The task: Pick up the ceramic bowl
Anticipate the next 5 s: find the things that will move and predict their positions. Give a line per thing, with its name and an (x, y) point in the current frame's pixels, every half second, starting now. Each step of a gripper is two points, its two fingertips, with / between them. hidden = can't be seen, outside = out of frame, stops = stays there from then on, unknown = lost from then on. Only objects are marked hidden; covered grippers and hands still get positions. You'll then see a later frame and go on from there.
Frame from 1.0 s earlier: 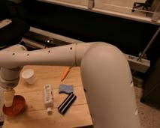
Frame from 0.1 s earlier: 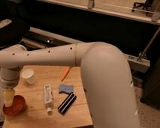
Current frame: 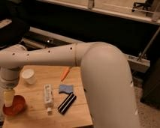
red-brown ceramic bowl: (14, 106) (14, 106) (14, 106) (14, 106) (14, 106) (14, 106) (14, 106) (14, 106) (14, 106) (14, 106) (14, 111)
robot's right gripper: (6, 88)/(11, 106) (6, 88)/(11, 106) (6, 88)/(11, 106) (6, 88)/(11, 106) (6, 88)/(11, 106) (6, 88)/(11, 106) (7, 88)/(11, 105) (10, 89)/(14, 104) (11, 94)/(15, 109) (14, 98)/(17, 110) (10, 106)/(11, 109)

